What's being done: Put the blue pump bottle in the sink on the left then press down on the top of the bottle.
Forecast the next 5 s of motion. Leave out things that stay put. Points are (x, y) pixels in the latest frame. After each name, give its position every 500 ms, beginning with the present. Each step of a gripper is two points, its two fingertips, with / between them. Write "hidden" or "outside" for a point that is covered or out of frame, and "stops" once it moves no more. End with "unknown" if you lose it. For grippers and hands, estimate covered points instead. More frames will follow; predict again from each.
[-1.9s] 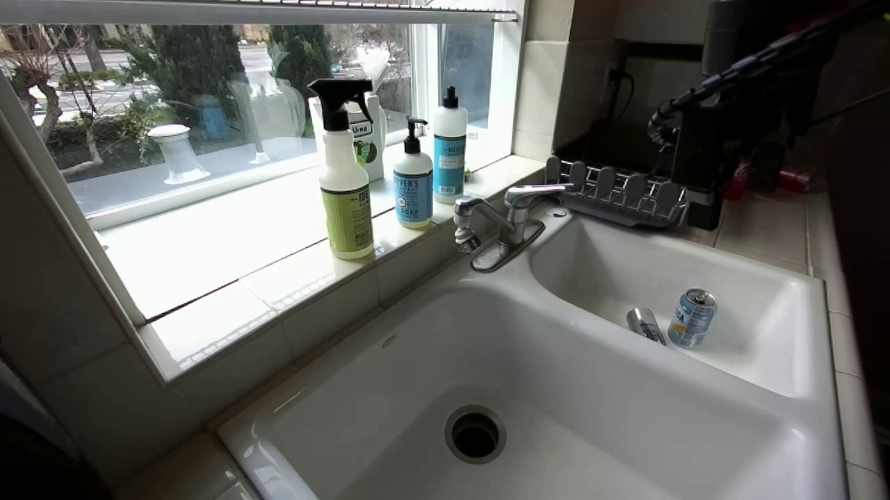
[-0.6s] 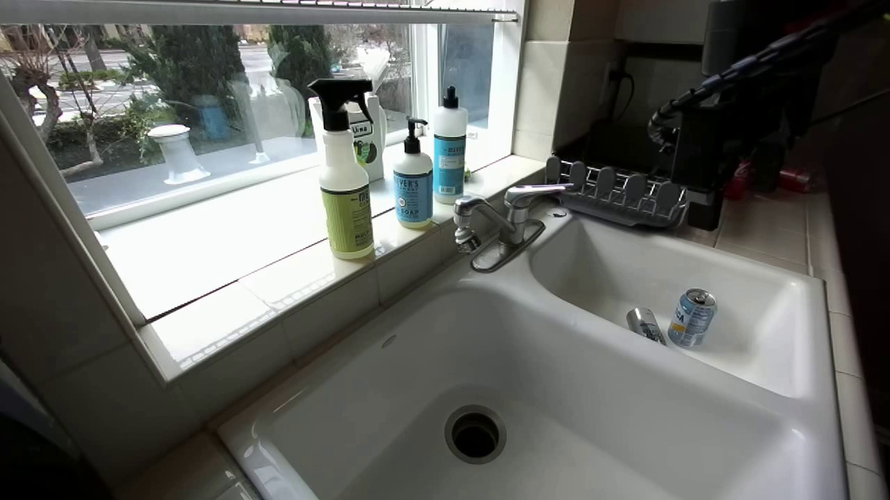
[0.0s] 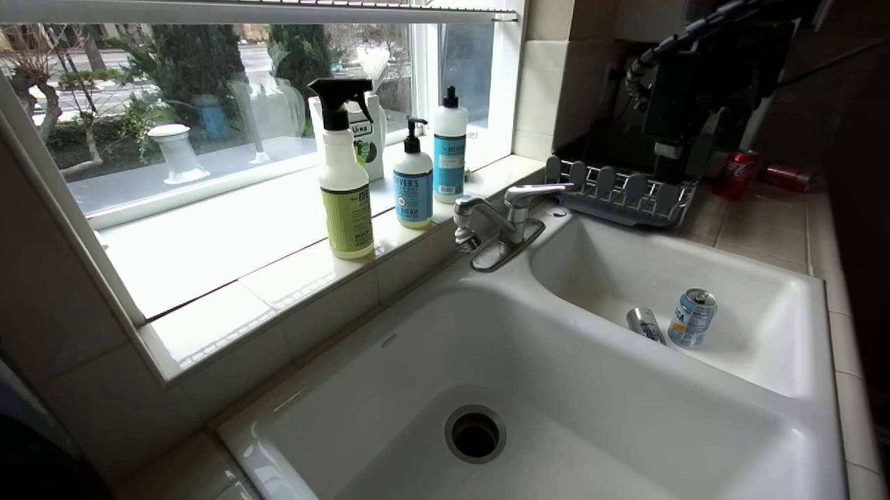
gripper: (721, 153)/(669, 182) (712, 149)/(660, 177) (647, 108)/(604, 137) (567, 95)/(528, 117) (536, 81)/(498, 99) (477, 93)/(448, 107) (450, 102)/(422, 114) (433, 106)/(406, 118) (415, 118)/(403, 122) (419, 118)/(398, 127) (427, 119)/(399, 130)

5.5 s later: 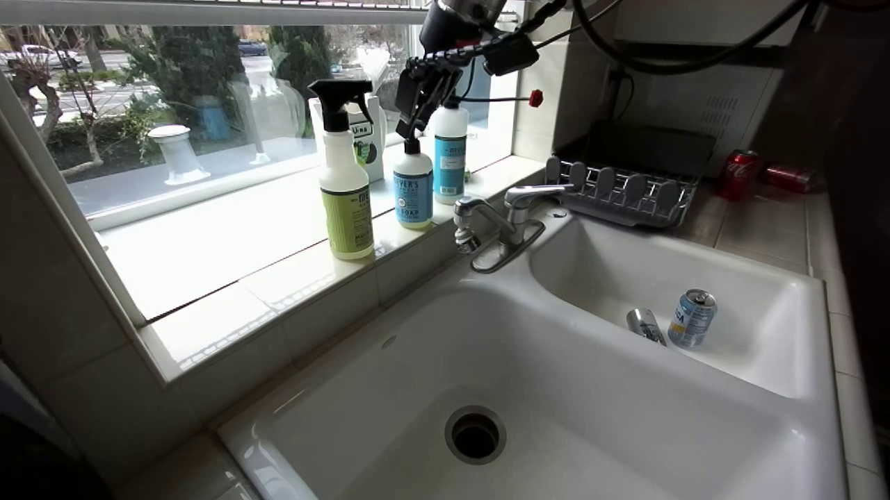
blue pump bottle: (413, 183) (410, 176) (406, 169) (424, 153) (456, 131) (484, 137) (506, 181) (521, 264) (538, 319) (537, 324) (542, 357)
gripper: (419, 128)/(403, 135) (413, 132)/(408, 134) (407, 121)/(402, 124) (431, 83)/(425, 86) (462, 62)/(455, 65) (489, 46)/(481, 49) (518, 86)/(511, 88) (531, 186)/(526, 190) (549, 261)/(547, 266) (548, 258)/(545, 264) (550, 281)/(548, 288)

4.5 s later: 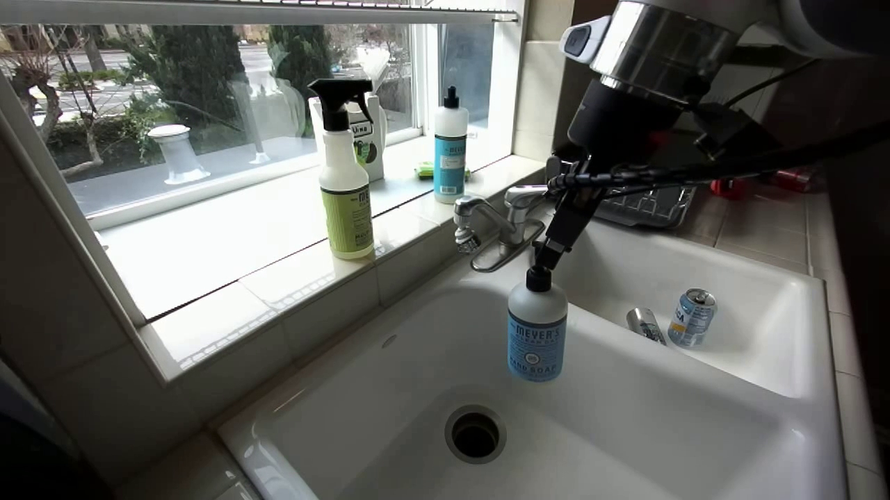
blue pump bottle: (537, 324) (542, 359) (548, 393) (546, 426) (540, 455) (519, 466) (503, 490) stops
gripper: (548, 258)/(545, 264) (551, 285)/(548, 292) (561, 340)/(559, 349) (559, 381)/(558, 390) (554, 411)/(554, 421) (530, 420)/(530, 430) (510, 448)/(511, 459) (502, 445)/(505, 478) (502, 422)/(508, 488) (517, 427)/(524, 475) (523, 444)/(524, 451)

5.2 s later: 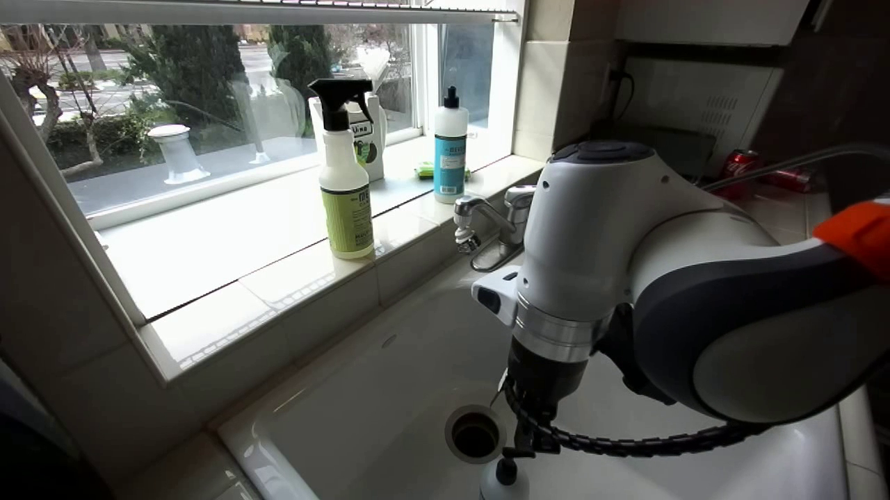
gripper: (524, 444)/(524, 445) (524, 443)/(524, 444) (521, 448)/(521, 449) (515, 447)/(515, 448) (514, 449)/(514, 450) (512, 450)/(512, 451) stops

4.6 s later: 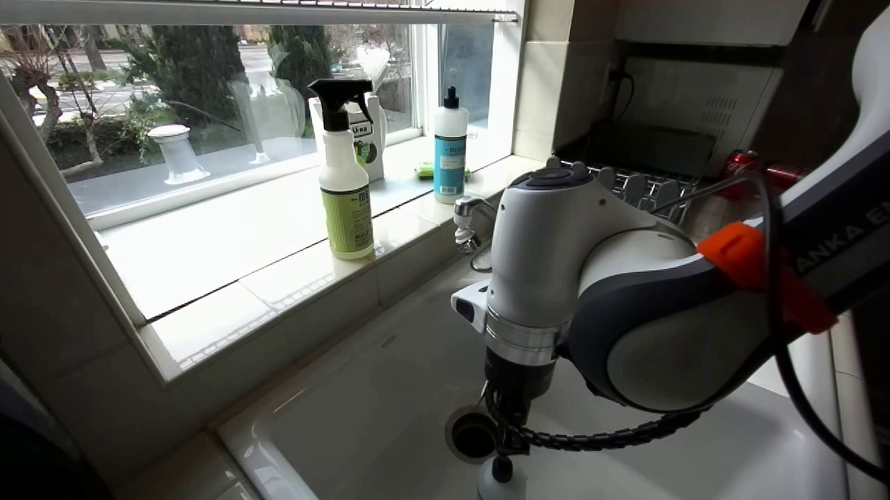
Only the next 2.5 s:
gripper: (505, 447)/(505, 448) (507, 446)/(507, 447) (515, 432)/(517, 465) (526, 405)/(530, 468) (545, 390)/(559, 463) (556, 361)/(571, 439)

